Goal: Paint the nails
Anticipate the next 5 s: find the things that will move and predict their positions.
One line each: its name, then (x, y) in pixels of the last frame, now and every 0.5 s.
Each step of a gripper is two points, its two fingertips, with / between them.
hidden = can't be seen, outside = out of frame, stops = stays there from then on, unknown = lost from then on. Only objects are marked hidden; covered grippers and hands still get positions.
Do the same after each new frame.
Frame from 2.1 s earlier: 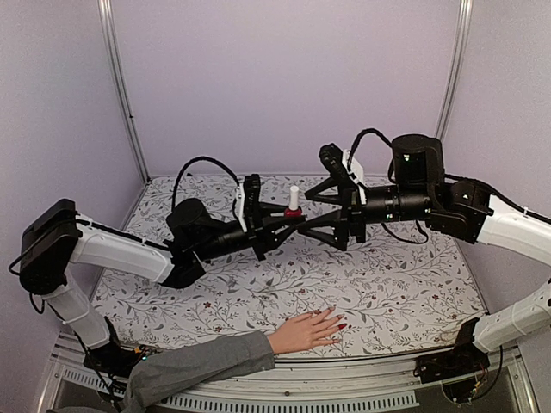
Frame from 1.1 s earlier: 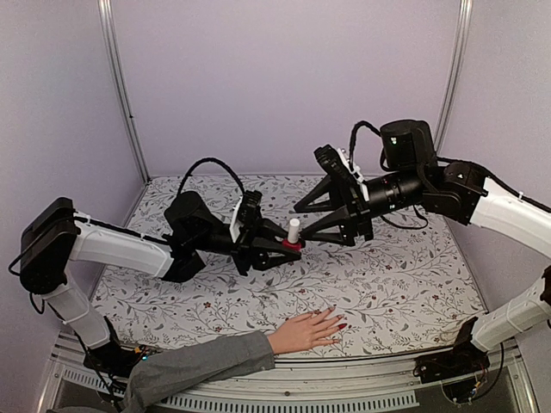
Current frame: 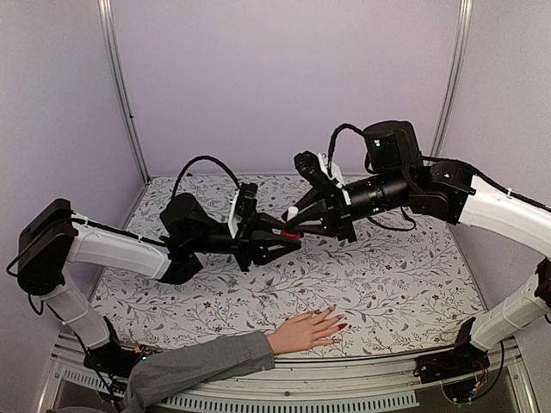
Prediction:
red nail polish bottle with white cap: (291, 226) (290, 205) (289, 194) (287, 196) (293, 216) (298, 232) (295, 223) (291, 203) (290, 199) (294, 214) (297, 226)
robot's left gripper: (301, 235)/(300, 242) (299, 210)/(301, 216) (291, 197)/(297, 202) (294, 199)/(299, 205) (302, 229)/(302, 238) (307, 242)/(305, 250) (305, 231)/(304, 239) (295, 203)/(299, 209) (294, 200)/(299, 205) (301, 213)/(303, 220) (307, 234)/(305, 242)
robot's right gripper: (284, 227)/(284, 222) (282, 202)/(284, 198) (280, 191)/(283, 187) (278, 209)/(287, 193) (290, 226)/(292, 201) (291, 227)/(290, 220) (287, 217)/(287, 211) (279, 189)/(282, 185) (278, 193)/(287, 184) (291, 215)/(298, 195) (298, 230)/(296, 215)

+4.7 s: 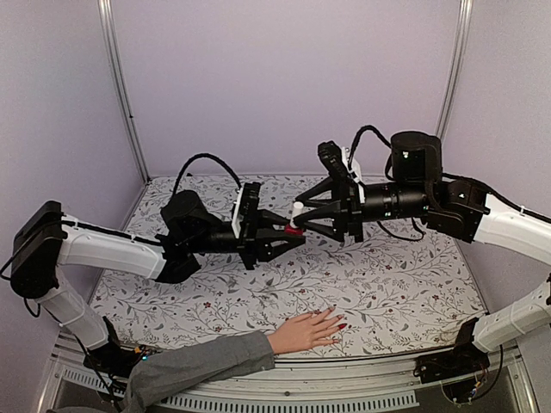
red nail polish bottle with white cap: (295, 221) (299, 230) (299, 223) (292, 199) (291, 194) (288, 191) (294, 220) (297, 232) (294, 218) (291, 202) (290, 194)
robot's left gripper: (304, 229)/(303, 237) (308, 239)/(306, 247) (307, 231)/(307, 238) (296, 201)/(301, 207) (293, 190)/(299, 195) (290, 196)/(296, 201) (302, 229)/(302, 237) (307, 242)/(304, 250) (306, 235)/(304, 243) (299, 208)/(301, 215) (293, 192)/(299, 197)
robot's right gripper: (295, 220)/(298, 201) (296, 230)/(295, 219) (295, 220)/(294, 215) (286, 191)/(288, 188) (288, 181)/(292, 178) (287, 205)/(299, 189) (300, 226)/(299, 201) (296, 231)/(292, 216) (292, 223)/(291, 218) (285, 196)/(286, 192) (283, 181)/(286, 178)

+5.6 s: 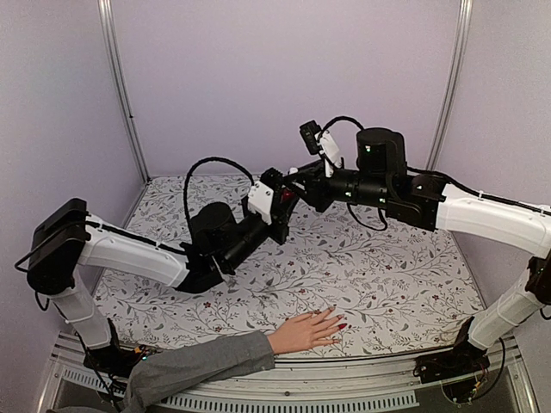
red nail polish bottle with white cap: (289, 187) (292, 200) (294, 212) (298, 225) (298, 222) (292, 202) (292, 191) (292, 188) (294, 197) (299, 220) (299, 235)
robot's left gripper: (292, 190)/(299, 194) (293, 196)/(299, 202) (306, 227)/(306, 235) (310, 243)/(308, 251) (307, 231)/(306, 238) (299, 206)/(301, 213) (294, 195)/(300, 201) (294, 189)/(301, 193) (296, 199)/(302, 205) (306, 223)/(309, 231) (305, 242)/(304, 250)
robot's right gripper: (283, 181)/(288, 177) (280, 209)/(291, 192) (297, 225)/(297, 201) (297, 231)/(296, 221) (292, 218)/(292, 212) (285, 195)/(286, 190) (284, 185)/(287, 182) (287, 178)/(290, 175) (279, 205)/(291, 193) (294, 222)/(298, 200) (304, 240)/(300, 222)

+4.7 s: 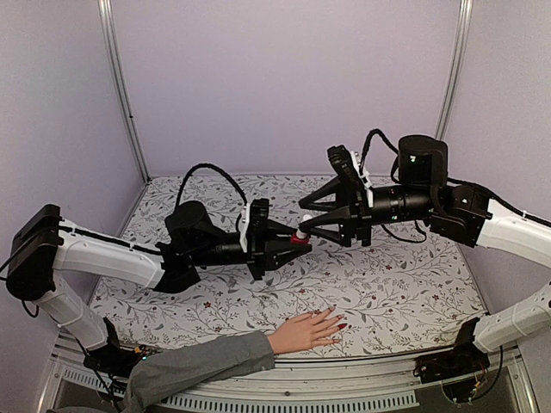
red nail polish bottle with white cap: (302, 232) (296, 237) (296, 240) (294, 224) (290, 198) (291, 177) (289, 181) (287, 191) (295, 221) (298, 230) (299, 228)
robot's left gripper: (309, 236)/(310, 245) (305, 244)/(304, 253) (306, 247)/(304, 256) (304, 233)/(304, 241) (298, 203)/(301, 209) (295, 180)/(301, 184) (291, 183)/(298, 187) (290, 194)/(296, 199) (306, 227)/(306, 236) (309, 240)/(308, 249) (309, 235)/(308, 243)
robot's right gripper: (301, 227)/(300, 205) (301, 239)/(298, 226) (298, 239)/(295, 231) (293, 224)/(292, 219) (288, 195)/(290, 191) (288, 172)/(291, 169) (287, 174)/(291, 171) (287, 201)/(302, 184) (296, 231)/(296, 207) (297, 236)/(294, 220) (293, 229)/(292, 223)

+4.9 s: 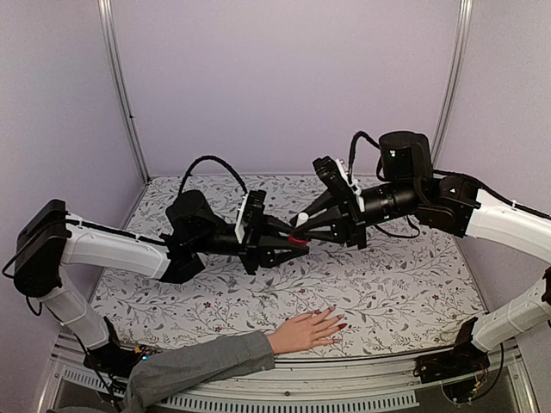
red nail polish bottle with white cap: (300, 232) (297, 208) (296, 200) (294, 192) (297, 195) (298, 206) (302, 234) (303, 242) (302, 228) (294, 205) (288, 189)
robot's left gripper: (309, 238)/(307, 247) (306, 213)/(308, 221) (300, 190)/(306, 195) (294, 188)/(301, 192) (302, 197)/(308, 203) (301, 206)/(304, 212) (311, 243)/(309, 251) (312, 250)/(309, 258) (311, 235)/(310, 243) (302, 205)/(305, 211) (292, 192)/(298, 197)
robot's right gripper: (294, 232)/(293, 225) (290, 208)/(290, 202) (288, 183)/(291, 179) (285, 181)/(289, 178) (278, 194)/(288, 185) (287, 224)/(297, 198) (302, 247)/(298, 222) (300, 239)/(298, 231) (297, 224)/(296, 218) (288, 194)/(290, 189) (282, 181)/(285, 178)

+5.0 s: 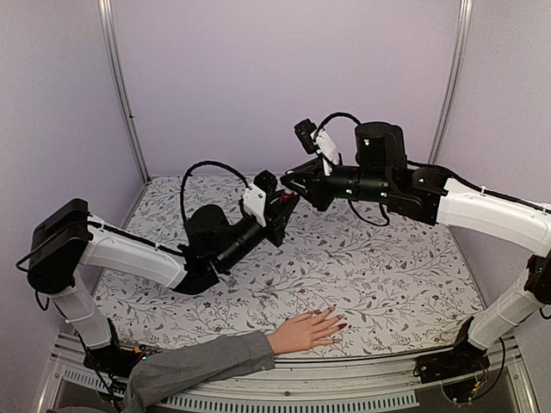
red nail polish bottle with white cap: (288, 189) (285, 187) (286, 191) (296, 222) (299, 244) (297, 233) (296, 208) (297, 193) (298, 194) (300, 206) (303, 231)
robot's left gripper: (292, 192)/(298, 197) (288, 188)/(295, 192) (288, 190)/(293, 196) (306, 230)/(305, 238) (307, 253)/(303, 261) (307, 246)/(303, 253) (305, 214)/(306, 222) (302, 196)/(307, 202) (301, 189)/(308, 194) (308, 199)/(313, 206) (311, 228)/(312, 236)
robot's right gripper: (282, 181)/(285, 178) (281, 177)/(284, 174) (280, 199)/(294, 181) (295, 233)/(295, 208) (293, 236)/(291, 229) (291, 229)/(289, 223) (287, 198)/(288, 193) (289, 180)/(292, 176) (292, 173)/(296, 170) (287, 199)/(301, 184) (305, 228)/(306, 198)

